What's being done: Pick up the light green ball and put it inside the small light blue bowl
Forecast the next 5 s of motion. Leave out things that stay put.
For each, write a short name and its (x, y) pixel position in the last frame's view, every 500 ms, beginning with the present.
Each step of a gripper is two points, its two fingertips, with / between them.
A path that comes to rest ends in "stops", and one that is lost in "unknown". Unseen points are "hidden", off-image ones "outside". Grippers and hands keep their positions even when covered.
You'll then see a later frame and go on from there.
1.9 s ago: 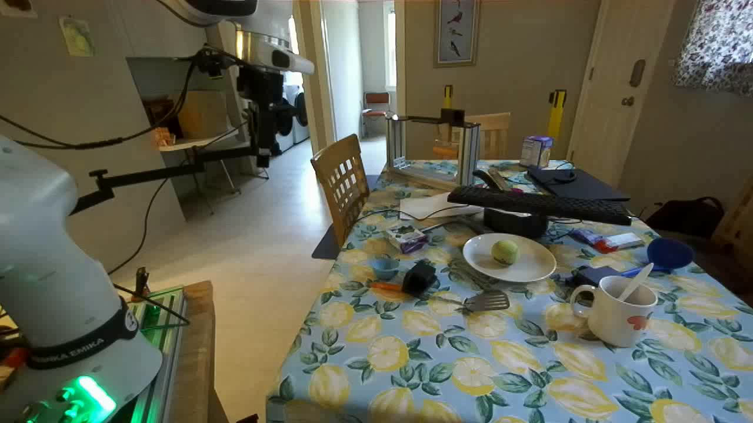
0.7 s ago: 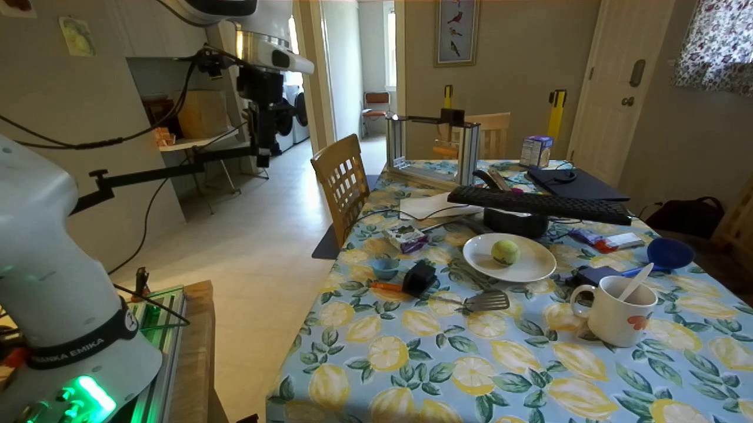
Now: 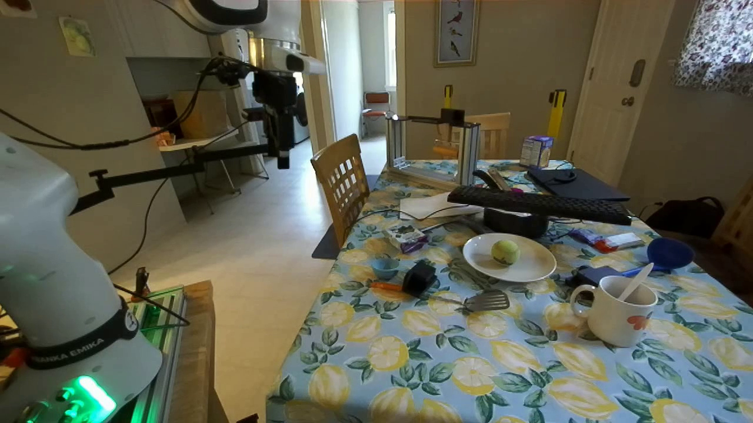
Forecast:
gripper: (284, 168)/(275, 157) (336, 170)/(321, 161) (361, 169)/(346, 160) (406, 169)/(393, 159) (453, 184)/(436, 182) (465, 190)/(446, 189) (479, 196)/(451, 198) (494, 227)/(468, 227) (507, 225)/(482, 224) (515, 239)/(491, 238) (497, 250)/(476, 248)

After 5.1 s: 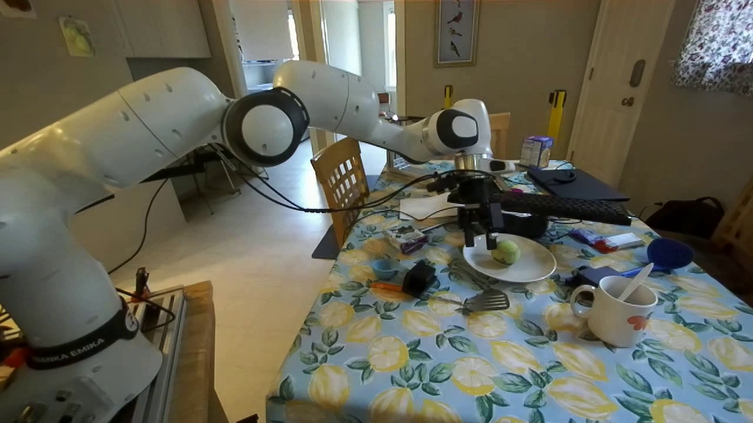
gripper: (492, 249)/(472, 247) (488, 249)/(467, 248) (482, 245)/(458, 245) (486, 248)/(461, 247) (516, 267)/(488, 259) (517, 263)/(486, 254) (531, 260)/(493, 250) (516, 265)/(479, 255) (520, 268)/(482, 260) (520, 267)/(482, 260) (525, 261)/(487, 255)

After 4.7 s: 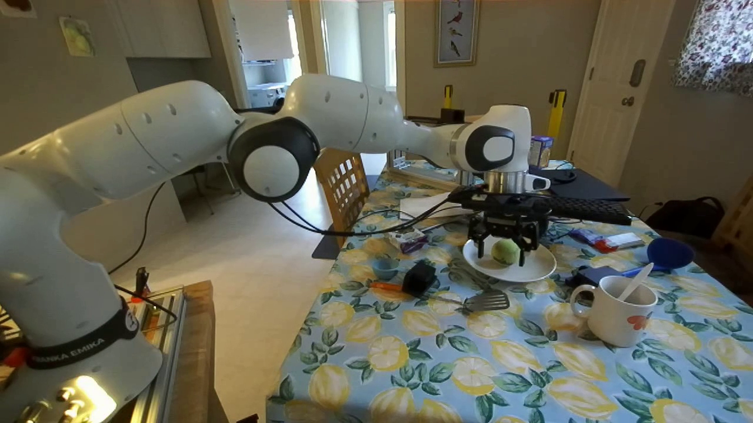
light green ball: (505, 251) (505, 251) (505, 251) (505, 251) (505, 251) (502, 248) (494, 236) (485, 225) (471, 218) (447, 217) (424, 216)
gripper: (521, 266)/(483, 259) (530, 258)/(491, 254) (526, 263)/(488, 257) (525, 263)/(488, 257) (523, 262)/(487, 255) (520, 261)/(492, 256) (516, 254)/(491, 250) (499, 228)/(474, 224) (494, 229)/(469, 225) (471, 228)/(449, 223) (441, 222)/(419, 218)

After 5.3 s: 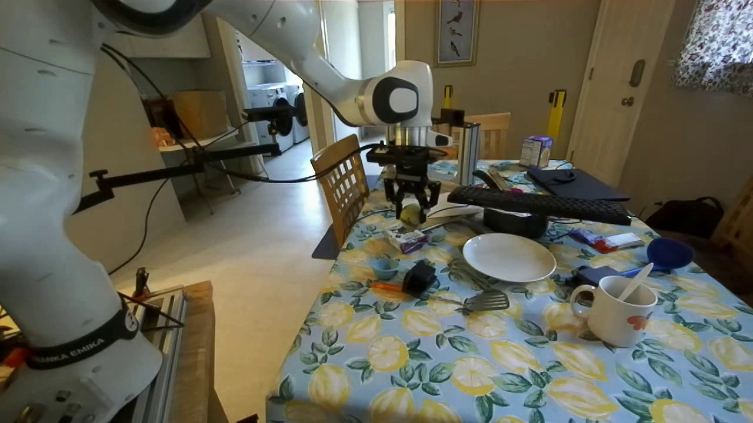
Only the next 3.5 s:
light green ball: (412, 215) (376, 227) (341, 238) (368, 238) (389, 252) (389, 252) (385, 249) (384, 260)
gripper: (424, 222)/(403, 219) (381, 232)/(362, 228) (344, 245)/(327, 243) (380, 244)/(361, 242) (401, 259)/(381, 257) (402, 258)/(381, 256) (397, 257)/(375, 255) (398, 260)/(372, 257)

